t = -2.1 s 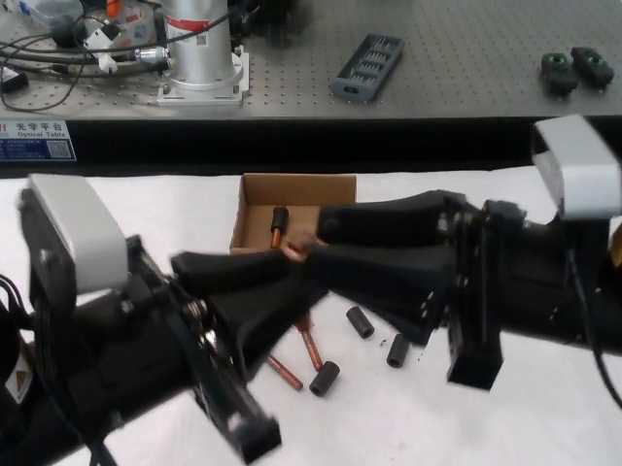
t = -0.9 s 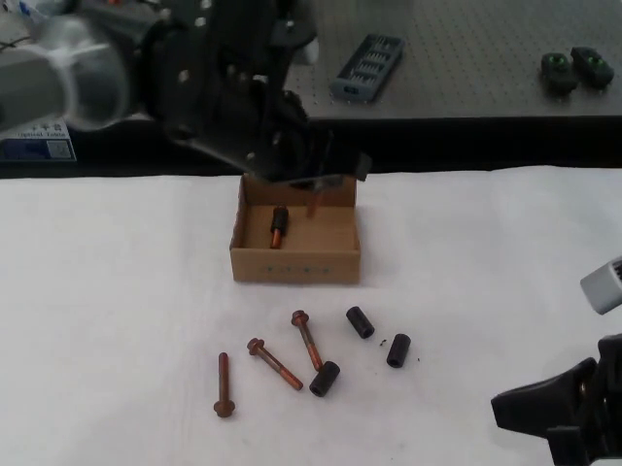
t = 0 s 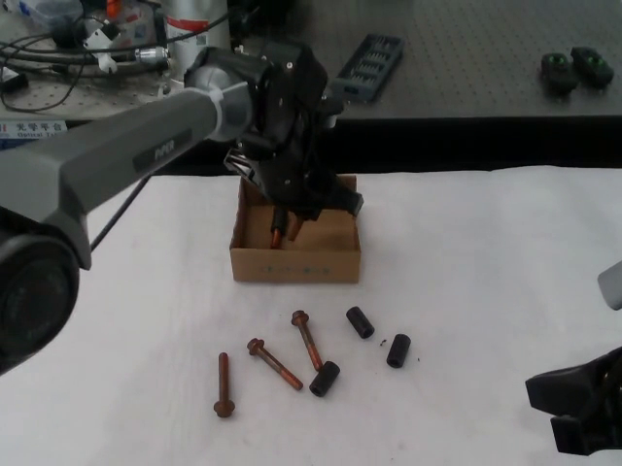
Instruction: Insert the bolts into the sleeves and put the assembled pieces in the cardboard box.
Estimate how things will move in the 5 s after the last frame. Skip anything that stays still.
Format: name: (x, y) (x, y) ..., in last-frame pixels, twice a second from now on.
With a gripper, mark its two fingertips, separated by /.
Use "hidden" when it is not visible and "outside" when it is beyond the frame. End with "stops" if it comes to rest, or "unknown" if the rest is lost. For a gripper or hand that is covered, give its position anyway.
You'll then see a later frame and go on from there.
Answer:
copper bolt with black sleeve: (303, 214) (305, 230) (306, 233) (306, 233) (306, 233) (306, 233) (306, 233) (306, 233) hidden hidden hidden
copper bolt: (307, 340) (307, 340) (307, 340) (307, 340) (307, 340) (307, 340) (307, 340) (305, 338) (302, 349) (298, 362) (312, 340)
black sleeve: (325, 379) (325, 379) (325, 379) (325, 379) (325, 379) (325, 379) (325, 379) (325, 379) (326, 379) (328, 380) (341, 386)
robot's left gripper: (337, 131)/(332, 145) (336, 161)/(331, 173) (335, 152)/(327, 175) (314, 49)/(308, 68) (236, 10)/(231, 30) (198, 63)/(192, 85) (118, 204)/(114, 229) (53, 308)/(50, 334) (42, 330)/(41, 357) (47, 332)/(46, 359) (75, 335)/(71, 361)
robot's right gripper: (543, 394)/(546, 393) (546, 402)/(549, 401) (547, 405)/(550, 404) (541, 358)/(544, 356) (466, 256)/(468, 255) (385, 252)/(400, 246) (313, 304)/(332, 295) (301, 319)/(320, 309) (290, 333)/(307, 323) (285, 359)/(294, 354) (284, 322)/(290, 319)

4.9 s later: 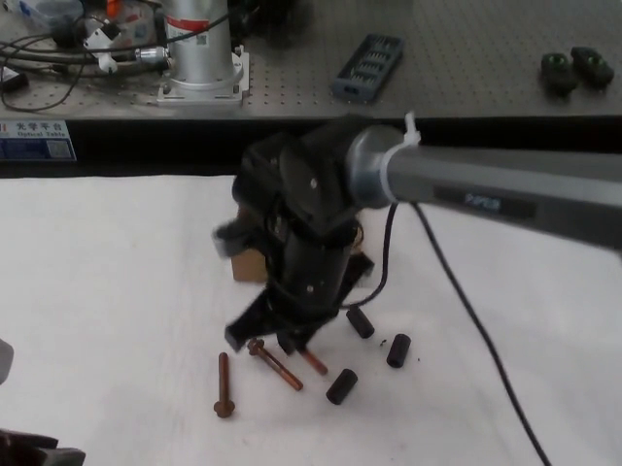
copper bolt: (301, 352) (354, 288) (515, 317) (620, 291) hidden hidden hidden hidden hidden (498, 169) (425, 152)
black sleeve: (341, 386) (338, 384) (338, 384) (338, 384) (338, 384) (337, 384) (335, 383) (333, 383) (354, 291) (347, 255) (316, 307)
robot's left gripper: (73, 338)/(69, 365) (108, 272)/(102, 298) (267, 286)/(256, 308) (363, 275)/(349, 291) (385, 275)/(364, 301) (390, 317)/(369, 340) (396, 307)/(377, 329) (392, 316)/(377, 334) (407, 236)/(398, 250) (410, 158)/(404, 178) (290, 173)/(299, 197)
robot's right gripper: (287, 339)/(292, 336) (350, 280)/(356, 277) (516, 303)/(523, 300) outside outside outside outside outside outside (578, 153)/(585, 149) (358, 117)/(361, 113)

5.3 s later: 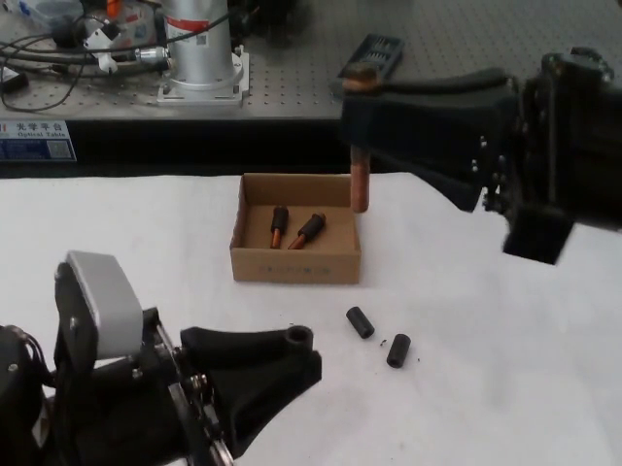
copper bolt: (361, 138) (337, 219) (318, 276) (313, 279) (315, 281) (306, 285) (296, 253) (286, 220) (286, 186) (340, 152) (315, 180)
black sleeve: (298, 347) (308, 350) (314, 348) (312, 344) (313, 341) (303, 320) (294, 270) (286, 220) (287, 171) (344, 141) (317, 170)
robot's left gripper: (283, 265)/(292, 285) (292, 280)/(303, 299) (288, 273)/(299, 292) (288, 273)/(299, 293) (281, 261)/(292, 281) (272, 247)/(284, 266) (268, 241)/(281, 262) (299, 201)/(307, 225) (294, 48)/(297, 75) (374, 44)/(372, 64) (336, 99)/(334, 115)
robot's right gripper: (357, 110)/(359, 106) (343, 211)/(344, 206) (311, 247)/(312, 242) (304, 256)/(305, 252) (301, 270)/(303, 262) (299, 288)/(301, 268) (298, 285)/(303, 263) (399, 173)/(400, 171) (482, 245)/(484, 243) (601, 381)/(604, 377) outside

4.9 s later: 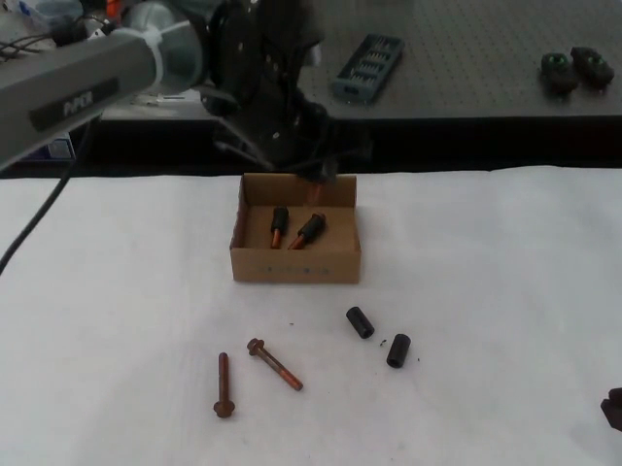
copper bolt: (320, 175) (282, 211) (269, 226) (272, 229) (275, 238) (279, 246) (279, 246) (279, 246) hidden hidden hidden
black sleeve: (323, 165) (284, 201) (271, 217) (273, 221) (277, 233) (282, 244) (282, 244) (282, 244) hidden hidden hidden
robot's left gripper: (341, 92)/(339, 108) (298, 138)/(296, 152) (288, 143)/(287, 156) (291, 152)/(290, 165) (297, 148)/(294, 172) (284, 24)/(283, 35) (206, 39)/(206, 47) (155, 224)/(155, 234) (46, 279)/(42, 326) (6, 281)/(2, 331) (5, 296)/outside
robot's right gripper: outside outside outside outside (620, 385)/outside (574, 352)/(577, 350) (471, 266)/(486, 257) (322, 314)/(335, 304) (274, 340)/(292, 327) (255, 373)/(273, 353) (271, 361)/(275, 357)

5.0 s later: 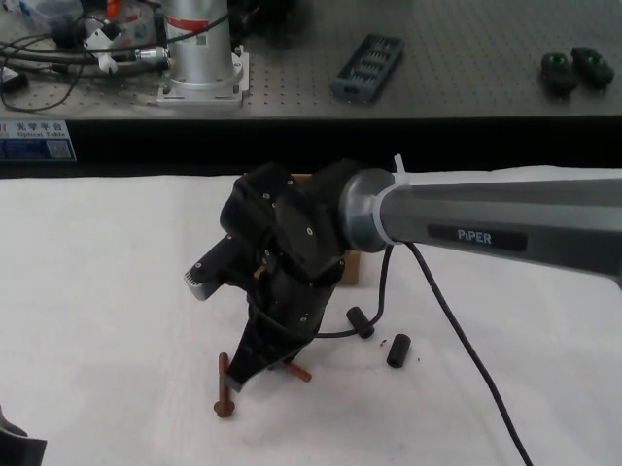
copper bolt: (280, 361) (310, 294) (433, 290) hidden hidden hidden hidden hidden hidden hidden hidden
robot's left gripper: (5, 296)/outside (23, 283)/(14, 332) (180, 220)/(174, 252) (335, 187)/(330, 234) (392, 186)/(393, 225) (406, 207)/(409, 239) (401, 230)/(403, 261) (396, 234)/(399, 264) (395, 250)/(399, 280) (416, 265)/(418, 279) (406, 138)/(404, 155)
robot's right gripper: (271, 361)/(275, 357) (276, 303)/(280, 300) (403, 280)/(408, 277) outside outside outside outside outside outside outside outside

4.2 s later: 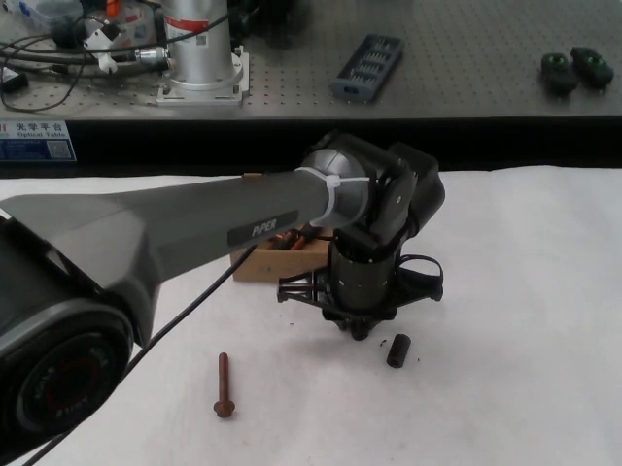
copper bolt: hidden hidden hidden (604, 253) (496, 270) (389, 287) (342, 289) (324, 309) (310, 307) (304, 292) (303, 287)
black sleeve: (359, 324) hidden hidden hidden hidden (317, 375) (323, 387) (322, 383) (320, 377) (319, 369) (315, 355)
robot's left gripper: (396, 252)/(399, 279) (424, 254)/(425, 269) (407, 95)/(403, 113) (415, 102)/(411, 125) (323, 204)/(328, 227) (289, 290)/(299, 310) (304, 327)/(313, 346) (302, 327)/(312, 345) (293, 322)/(305, 340) (287, 317)/(301, 335) (274, 288)/(289, 307)
robot's right gripper: outside outside outside outside (475, 174)/(476, 173) (354, 256)/(354, 253) (332, 270)/(333, 267) (306, 303)/(306, 299) (303, 297)/(303, 293) (290, 279)/(290, 275) (289, 278)/(289, 273)

